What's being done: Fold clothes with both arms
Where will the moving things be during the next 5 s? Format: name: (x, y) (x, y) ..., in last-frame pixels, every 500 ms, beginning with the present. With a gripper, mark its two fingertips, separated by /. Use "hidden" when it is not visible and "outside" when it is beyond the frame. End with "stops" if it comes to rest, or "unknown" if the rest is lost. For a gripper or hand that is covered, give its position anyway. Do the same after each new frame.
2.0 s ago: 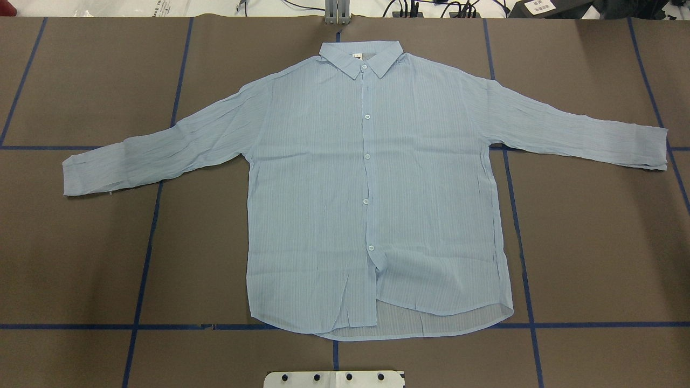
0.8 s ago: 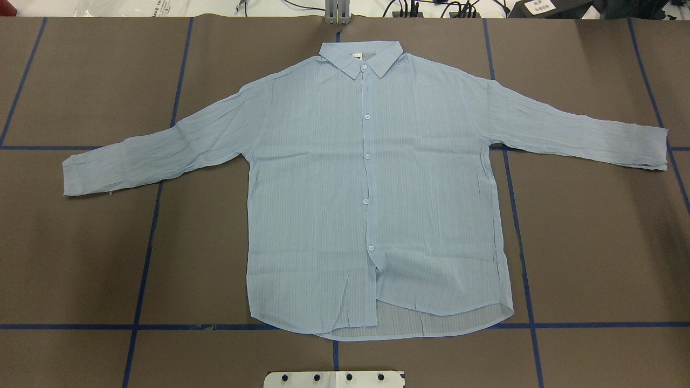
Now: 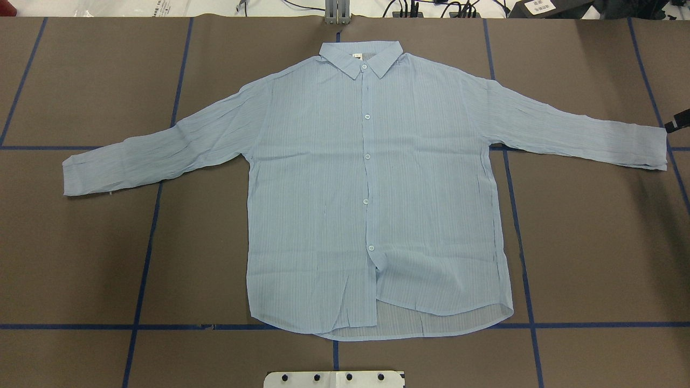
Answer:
light blue button-up shirt: (369, 183) (369, 183) (369, 183) (369, 183) (369, 183) (367, 183) (362, 183) (353, 185) (346, 186) stops
robot's right gripper: (668, 130)/outside (654, 145)/(687, 138) (647, 160)/(678, 154) (652, 163)/(670, 160) (652, 162)/(661, 160) (647, 143)/(647, 143) (617, 105)/(618, 105) (484, 84)/(485, 84) (371, 77)/(372, 77) (332, 97)/(334, 97) (294, 124)/(318, 118)

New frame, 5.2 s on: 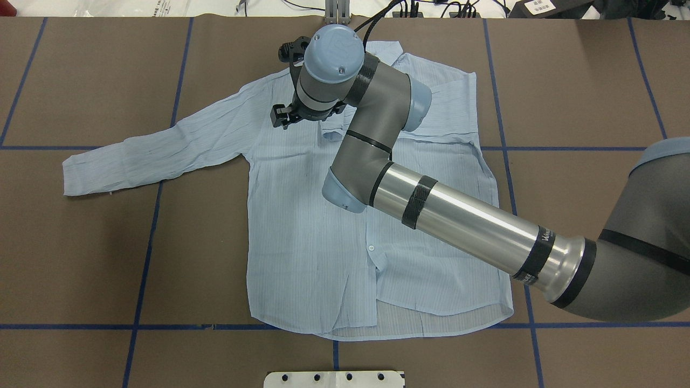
robot's left gripper: outside (15, 116)/(50, 123) (22, 118)/(58, 124) (22, 117)/(58, 124) (21, 119)/(56, 126) (19, 121)/(55, 128) (19, 121)/(56, 126) (44, 161)/(82, 157) (55, 189)/(88, 180) (47, 195)/(76, 188) (52, 195)/(77, 188)
robot's right gripper: (286, 125)/(320, 118) (300, 128)/(337, 122) (317, 128)/(353, 126) (311, 133)/(347, 132) (291, 137)/(327, 136) (251, 127)/(289, 125) (234, 119)/(276, 120) (270, 101)/(314, 104) (339, 90)/(382, 91) (356, 90)/(398, 90) (358, 91)/(401, 91)

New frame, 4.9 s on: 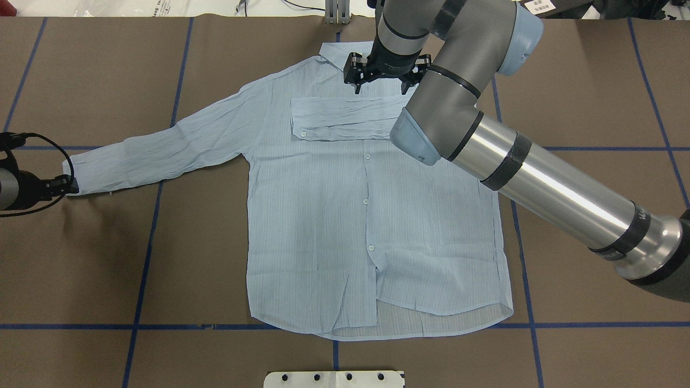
light blue button-up shirt: (346, 186) (346, 186) (346, 186) (346, 186) (346, 186) (347, 186) (349, 187) (358, 188) (369, 191) stops
robot's left gripper: (51, 195)/(76, 189) (53, 195)/(78, 188) (56, 196)/(79, 190) (59, 196)/(79, 191) (63, 196)/(77, 192) (74, 190)/(74, 190) (100, 169)/(100, 169) (184, 125)/(184, 125) (310, 98)/(310, 98) (372, 75)/(372, 75) (400, 76)/(400, 76)
robot's right gripper: (358, 91)/(400, 91) (359, 92)/(401, 92) (362, 95)/(404, 95) (362, 95)/(404, 96) (364, 96)/(405, 97) (365, 97)/(407, 98) (412, 110)/(453, 111) (496, 127)/(537, 121) (571, 140)/(611, 131) (586, 143)/(625, 134) (586, 143)/(625, 134)

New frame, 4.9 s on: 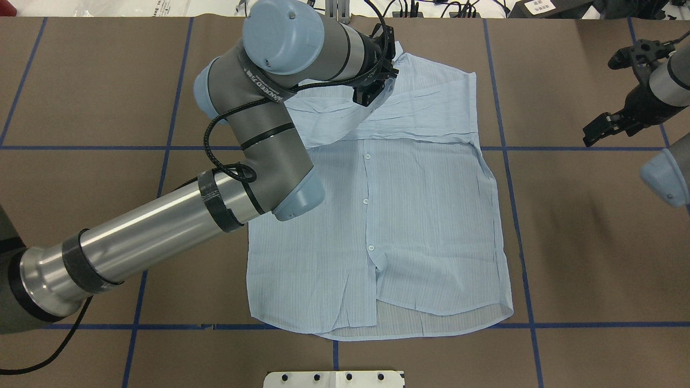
robot's left gripper: (394, 74)/(394, 74) (411, 90)/(411, 90) (425, 136)/(426, 134) (431, 170)/(452, 140) (415, 175)/(444, 144) (339, 201)/(374, 176) (284, 214)/(321, 193) (274, 218)/(311, 197) stops
robot's right gripper: (586, 143)/(625, 133) (587, 145)/(626, 135) (586, 144)/(625, 135) (582, 143)/(620, 134) (569, 146)/(606, 140) (544, 184)/(580, 183) (502, 245)/(540, 247) (485, 281)/(524, 283) (483, 296)/(521, 297) (489, 299)/(514, 299) (505, 299)/(506, 299)

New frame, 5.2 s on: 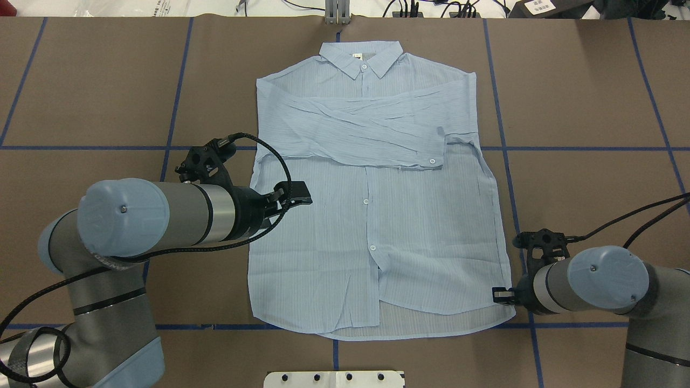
light blue button-up shirt: (373, 194) (373, 194) (373, 194) (373, 194) (373, 194) (373, 194) (373, 194) (374, 191) (373, 180) (373, 157) (372, 140)
robot's left gripper: (269, 221)/(306, 200) (240, 264)/(279, 246) (238, 310)/(275, 296) (248, 315)/(280, 304) (247, 314)/(271, 305) (249, 313)/(264, 307) (255, 312)/(263, 309) (265, 298)/(265, 298) (264, 258)/(264, 258) (252, 224)/(252, 224) (251, 186)/(251, 185)
robot's right gripper: (506, 300)/(506, 300) (502, 293)/(502, 293) (500, 290)/(500, 290) (501, 289)/(501, 289) (501, 288)/(501, 289) (501, 288)/(502, 288) (503, 286)/(503, 286) (506, 271)/(506, 271) (502, 240)/(502, 240) (516, 199)/(516, 199) (494, 150)/(494, 151)

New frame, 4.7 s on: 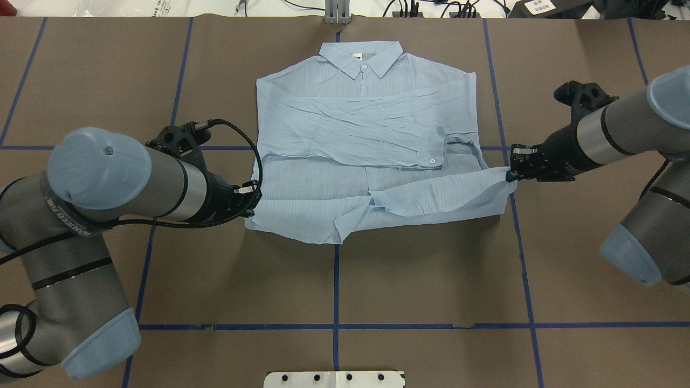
light blue button-up shirt: (373, 144) (371, 136) (372, 128) (373, 121) stops
robot's left gripper: (250, 209)/(250, 209) (258, 160)/(258, 160) (247, 120)/(247, 120) (263, 98)/(264, 98) (253, 86)/(254, 86) (257, 82)/(258, 82) (256, 81)/(256, 81) (253, 82)/(261, 75) (237, 84)/(266, 61) stops
robot's right gripper: (507, 176)/(507, 176) (486, 124)/(486, 124) (494, 87)/(494, 87) (482, 70)/(483, 70) (475, 62)/(475, 62) (477, 59)/(477, 59) (475, 57)/(475, 57) (466, 59)/(475, 63) (456, 64)/(490, 77) (463, 121)/(497, 132) (465, 157)/(500, 166)

